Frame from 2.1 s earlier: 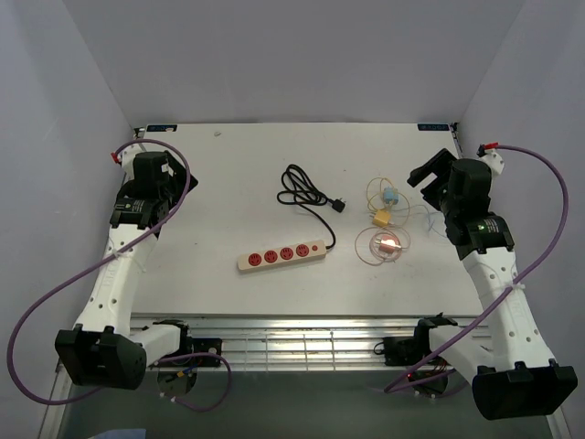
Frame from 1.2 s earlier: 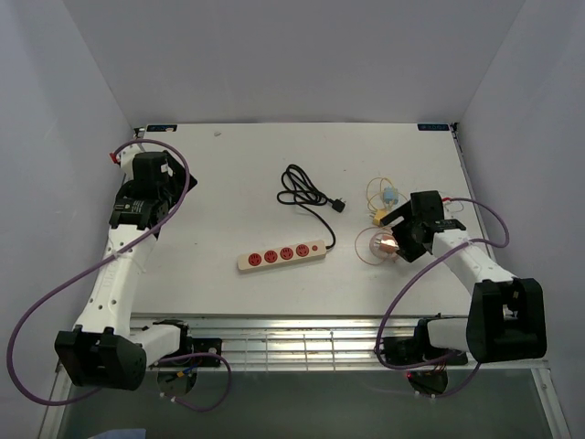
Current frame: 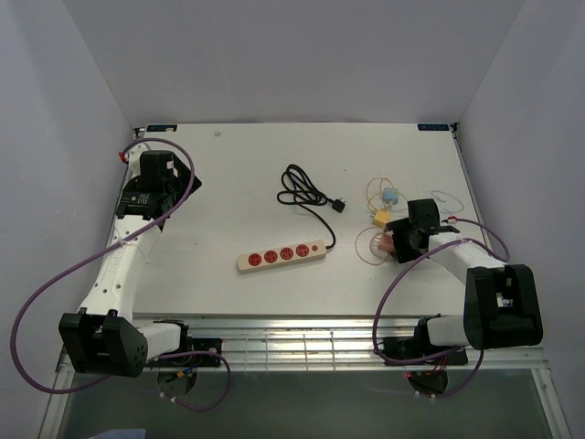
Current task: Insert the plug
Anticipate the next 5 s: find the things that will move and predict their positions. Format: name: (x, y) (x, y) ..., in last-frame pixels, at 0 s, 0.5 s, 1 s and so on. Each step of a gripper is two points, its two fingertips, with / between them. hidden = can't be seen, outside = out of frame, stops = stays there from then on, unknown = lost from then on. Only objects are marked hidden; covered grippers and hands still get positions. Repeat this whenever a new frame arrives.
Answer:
pink charger plug: (388, 243) (388, 239) (376, 233) (360, 228) (362, 230) hidden (352, 211) (358, 231) (365, 244) (339, 208) (341, 205)
yellow charger plug: (381, 218) (379, 217) (374, 212) (368, 205) (367, 204) hidden hidden hidden (367, 205) hidden hidden
robot's left gripper: (167, 202)/(191, 182) (167, 202)/(191, 182) (167, 202)/(191, 182) (176, 200)/(200, 181) (183, 200)/(208, 183) (190, 204)/(214, 188) (209, 202)/(230, 188) (282, 199)/(300, 195) (288, 195)/(305, 191) (311, 201)/(321, 198) (336, 211)/(346, 206)
robot's right gripper: (387, 232)/(393, 252) (390, 232)/(395, 247) (397, 222)/(397, 222) (368, 213)/(382, 218) (348, 233)/(370, 226) (354, 228)/(367, 223) (352, 213)/(362, 207) (360, 228)/(372, 221) (353, 239)/(364, 234) (336, 213)/(343, 201) (337, 211)/(343, 197)

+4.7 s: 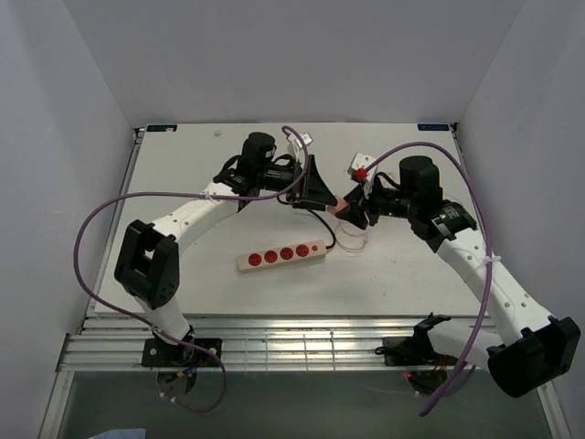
pink charger plug: (339, 206) (343, 204) (345, 199) (343, 187) (343, 181) (344, 180) (345, 178) (346, 177) (343, 178) (339, 179) (355, 164)
robot's left gripper: (326, 208)/(337, 203) (342, 210)/(346, 208) (341, 206)/(346, 205) (342, 189)/(346, 189) (343, 183)/(346, 185) (345, 182)/(348, 185) (347, 181)/(350, 184) (349, 181)/(353, 184) (348, 181)/(355, 188) (341, 187)/(355, 194) (294, 194)/(318, 197)
robot's right gripper: (336, 212)/(342, 199) (339, 210)/(345, 197) (338, 209)/(357, 186) (356, 210)/(379, 200) (351, 198)/(364, 194) (349, 177)/(357, 174) (347, 174)/(349, 172) (349, 172)/(351, 170) (349, 170)/(351, 169) (345, 172)/(348, 171) (360, 156)/(367, 154)

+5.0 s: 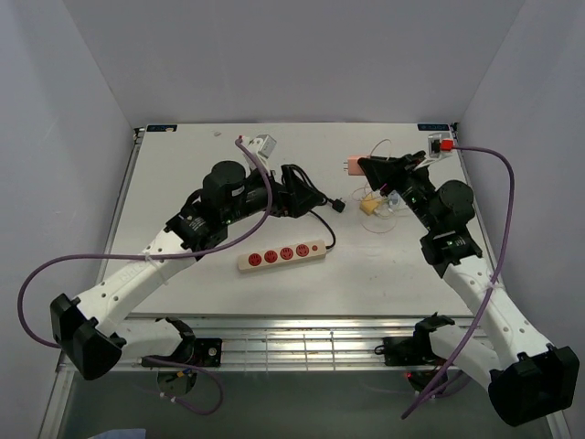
pink charger plug: (356, 166) (327, 146) (286, 198) (262, 232) (254, 243) (252, 244) (251, 246) hidden hidden hidden hidden
robot's left gripper: (298, 193)/(321, 197) (235, 216)/(258, 203) (227, 247)/(249, 232) (232, 263)/(241, 256) (234, 267)/(239, 263) stops
robot's right gripper: (361, 157)/(368, 156) (322, 144)/(328, 135) (274, 207)/(274, 198) (251, 243)/(251, 234) (248, 248)/(248, 239) (244, 249)/(244, 240) (244, 249)/(243, 240) stops

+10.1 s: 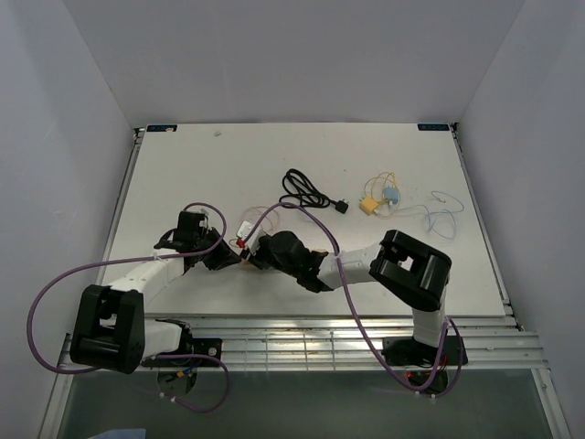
robot's right gripper: (246, 251)/(251, 241) (260, 272)/(270, 252) (255, 259)/(276, 235) (248, 254)/(259, 249) (252, 245)/(263, 242) (248, 243)/(255, 241) (252, 242)/(254, 242) (252, 248)/(254, 247) (252, 250)/(254, 249) (252, 253)/(254, 253) (248, 253)/(250, 253)

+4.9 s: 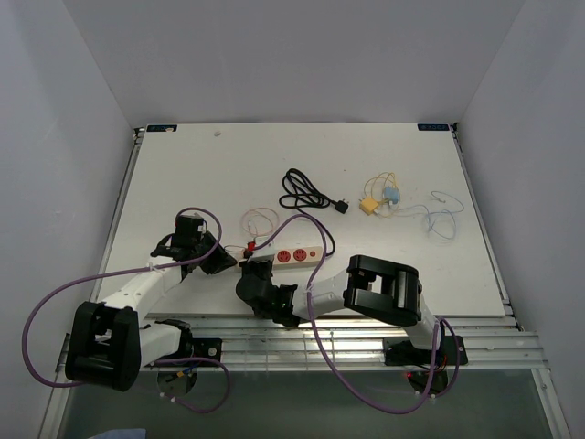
robot's left gripper: (234, 262)/(236, 261) (231, 260)/(233, 258) (225, 256)/(231, 250) (217, 263)/(229, 253) (200, 283)/(223, 261) (208, 280)/(231, 260) (213, 278)/(236, 259) (216, 278)/(237, 259) (217, 279)/(237, 259) stops
robot's right gripper: (249, 253)/(251, 253) (246, 253)/(248, 252) (232, 262)/(245, 256) (223, 258)/(252, 245) (288, 241)/(319, 234) (350, 207)/(379, 209) (342, 212)/(370, 208) (293, 248)/(312, 231) (251, 244)/(271, 227) (245, 251)/(266, 233) (245, 251)/(267, 234)

